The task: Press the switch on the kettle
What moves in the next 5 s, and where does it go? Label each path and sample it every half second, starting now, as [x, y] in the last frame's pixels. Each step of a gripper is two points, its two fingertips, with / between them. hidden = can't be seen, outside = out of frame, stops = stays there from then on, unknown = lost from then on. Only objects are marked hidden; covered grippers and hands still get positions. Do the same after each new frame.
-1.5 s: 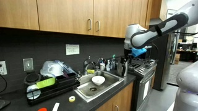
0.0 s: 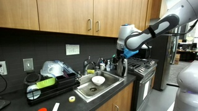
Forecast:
gripper: [122, 63]/[115, 66] [112, 63]/[103, 64] [114, 63]/[105, 63] [127, 63]/[118, 63] [128, 66]/[119, 65] [128, 66]/[119, 65] [128, 66]/[119, 65] [128, 66]/[119, 66] [126, 65]/[117, 64] [131, 64]/[122, 63] [134, 63]/[125, 63]

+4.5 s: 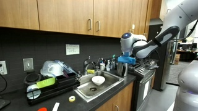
gripper: [132, 64]/[123, 63] [134, 63]/[125, 63] [135, 61]/[127, 61] [131, 61]/[128, 61] [128, 63]/[128, 63] [127, 62]/[126, 62] [124, 62]/[124, 62] stops

